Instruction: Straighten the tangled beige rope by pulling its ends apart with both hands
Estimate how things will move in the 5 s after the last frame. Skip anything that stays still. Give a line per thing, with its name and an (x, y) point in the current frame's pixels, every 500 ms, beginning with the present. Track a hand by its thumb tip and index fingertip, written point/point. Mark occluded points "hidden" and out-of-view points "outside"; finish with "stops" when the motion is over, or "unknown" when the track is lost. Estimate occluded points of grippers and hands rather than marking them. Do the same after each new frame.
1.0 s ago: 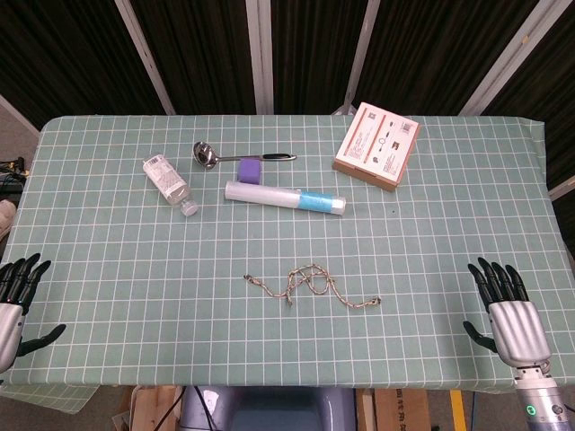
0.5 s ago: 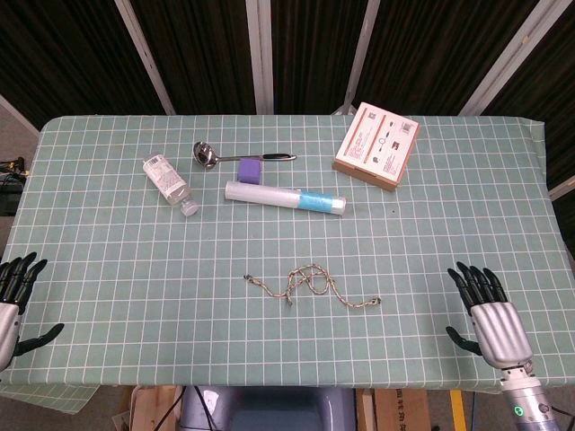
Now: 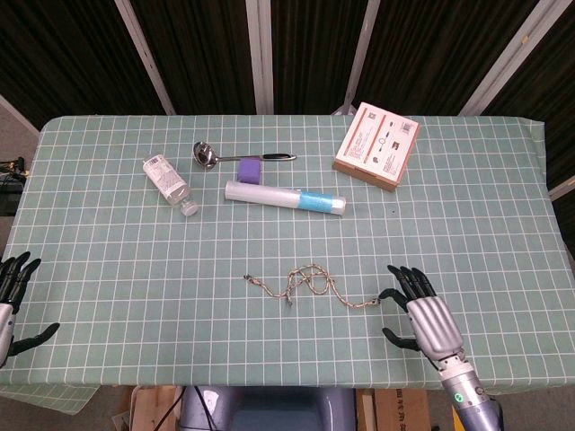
left hand: (58, 324)/(40, 260) (56, 324)/(37, 259) (57, 323)/(38, 258) (56, 322)/(38, 258) (56, 322)/(37, 258) (57, 322)/(37, 258) (68, 319)/(54, 257) (123, 304)/(127, 256) (188, 286)/(199, 256) (229, 283)/(237, 263) (243, 282)/(248, 268)
right hand: (384, 330)/(379, 298) (357, 328)/(355, 305) (353, 317)/(353, 298) (353, 311)/(353, 301) (354, 309)/(355, 304) (355, 309)/(356, 305) (356, 310)/(357, 306) (354, 308)/(355, 305) (357, 306)/(357, 302) (360, 303)/(361, 299) (362, 301)/(362, 297)

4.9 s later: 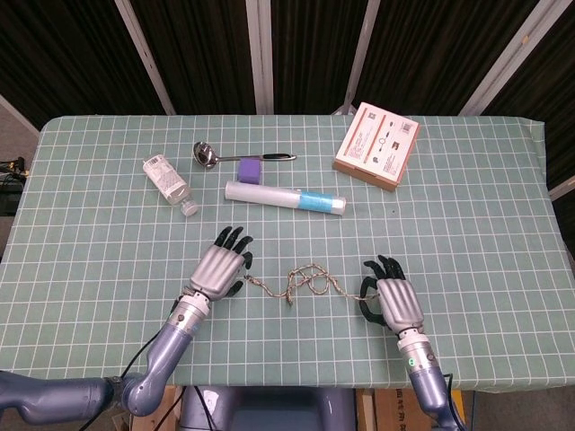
beige rope: (311, 284) (311, 284) (313, 284) (314, 283) (314, 282) (308, 279) (293, 277) (288, 280) (285, 282) (285, 289) (288, 291)
left hand: (242, 282)/(247, 268) (249, 284)/(253, 272) (255, 285)/(258, 278) (256, 285)/(258, 280) (250, 281)/(252, 277) (219, 269)/(220, 265) (163, 261)/(165, 258) (128, 269)/(129, 264) (114, 275)/(114, 271) (117, 282)/(118, 279) (125, 286)/(126, 282)
right hand: (361, 301)/(362, 297) (363, 300)/(364, 296) (367, 299)/(368, 295) (369, 298)/(369, 294) (374, 295)/(375, 291) (391, 290)/(392, 287) (417, 287)/(418, 284) (440, 288)/(440, 284) (451, 288)/(452, 285) (449, 293)/(450, 288) (448, 294)/(449, 290)

